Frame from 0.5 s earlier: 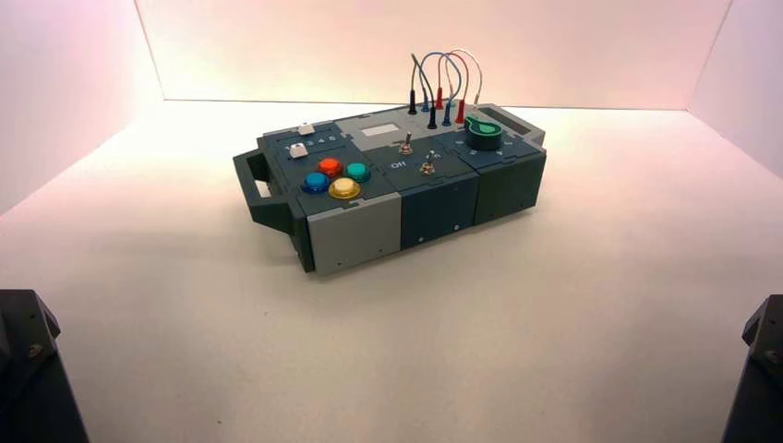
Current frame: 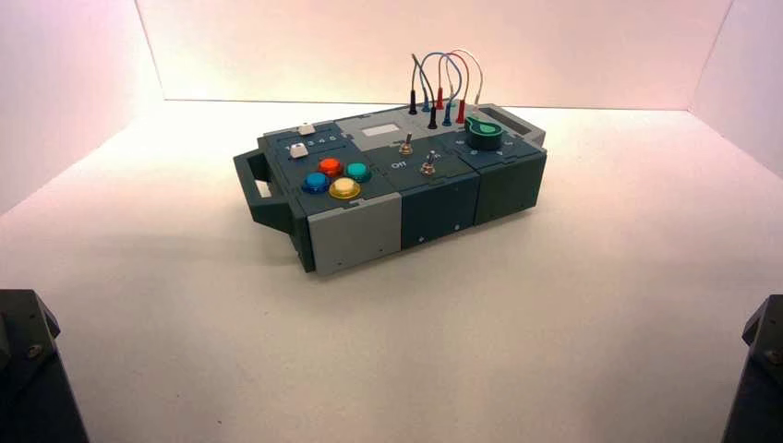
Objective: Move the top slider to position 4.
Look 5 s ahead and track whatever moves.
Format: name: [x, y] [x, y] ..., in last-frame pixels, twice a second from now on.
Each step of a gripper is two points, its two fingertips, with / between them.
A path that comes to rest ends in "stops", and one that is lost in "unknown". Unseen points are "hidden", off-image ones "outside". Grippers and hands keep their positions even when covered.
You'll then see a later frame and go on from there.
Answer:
robot's left gripper: outside outside [213, 17]/[213, 17] [239, 61]/[239, 61] [261, 89]/[261, 89] [266, 99]/[266, 99] [284, 109]/[284, 109] [294, 114]/[294, 114] [303, 116]/[303, 116] stops
robot's right gripper: outside outside outside outside [617, 26]/[618, 26] [591, 30]/[591, 30] [581, 35]/[582, 35] stops

